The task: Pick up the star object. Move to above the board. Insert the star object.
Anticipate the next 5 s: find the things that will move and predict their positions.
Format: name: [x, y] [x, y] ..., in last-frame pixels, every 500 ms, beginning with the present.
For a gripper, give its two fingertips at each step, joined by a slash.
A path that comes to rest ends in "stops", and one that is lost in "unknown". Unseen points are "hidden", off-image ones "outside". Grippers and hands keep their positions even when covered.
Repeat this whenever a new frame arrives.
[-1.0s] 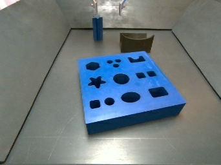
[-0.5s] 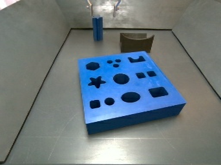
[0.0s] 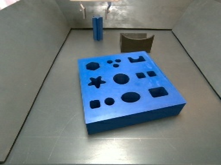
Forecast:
blue star-shaped peg: [98, 28] [96, 29] [96, 29] [96, 28] [97, 24] [99, 14] [100, 5] [101, 1] [101, 0] [104, 1] [106, 2]
gripper: [106, 19]/[87, 19] [101, 24]/[92, 24] [101, 24]/[93, 24] [101, 24]/[93, 24] [102, 19]/[94, 19] [104, 5]/[95, 5] outside outside outside outside outside

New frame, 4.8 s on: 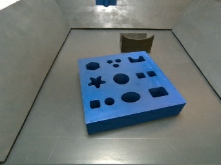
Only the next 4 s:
blue star-shaped peg: [106, 1] [107, 3] [107, 8] [104, 23] [98, 40] [92, 53] [93, 62] [91, 67] [92, 72]
gripper: outside outside outside [117, 17]/[100, 17] [101, 37]/[84, 39] [100, 44]/[84, 46] [98, 54]/[82, 56] [98, 59]/[83, 61] [98, 62]/[83, 64]

